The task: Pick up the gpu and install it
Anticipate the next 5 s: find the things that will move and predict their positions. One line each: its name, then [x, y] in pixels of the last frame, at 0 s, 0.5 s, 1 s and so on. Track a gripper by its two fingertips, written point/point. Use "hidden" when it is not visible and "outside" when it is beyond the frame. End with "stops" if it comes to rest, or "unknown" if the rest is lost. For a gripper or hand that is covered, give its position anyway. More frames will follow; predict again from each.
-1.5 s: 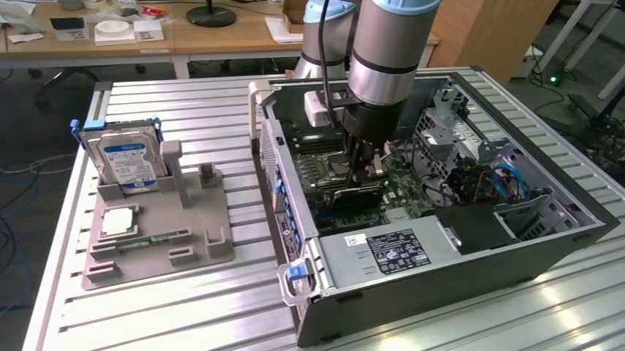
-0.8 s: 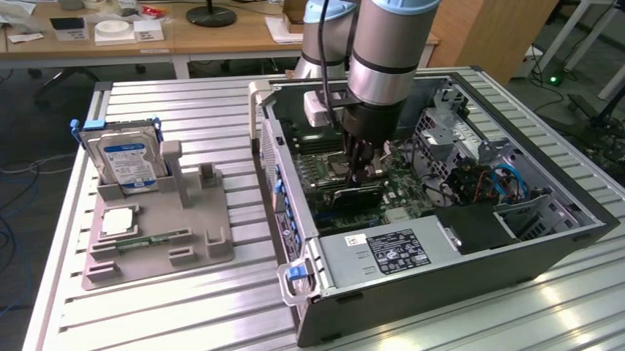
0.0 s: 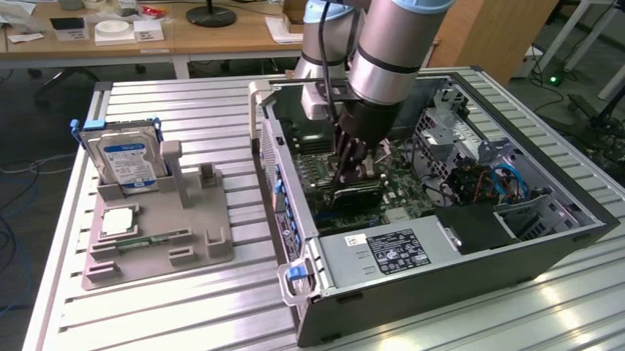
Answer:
gripper: [339, 187]/[339, 187] [330, 188]/[330, 188] [321, 188]/[321, 188] [314, 187]/[314, 187] [307, 185]/[307, 185] [305, 185]/[305, 185] [303, 185]/[303, 185] [303, 188]/[303, 188] [305, 185]/[305, 185] stops

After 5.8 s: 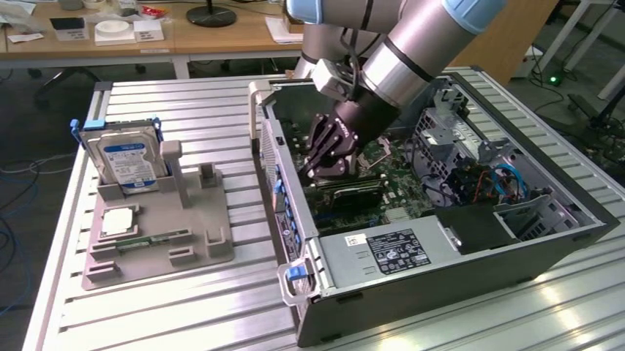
gripper: [301, 184]/[301, 184] [301, 186]/[301, 186] [303, 187]/[303, 187] [304, 185]/[304, 185] [310, 185]/[310, 186] [317, 186]/[317, 187] [325, 187]/[325, 187] [329, 187]/[329, 187] [332, 186]/[332, 186] stops

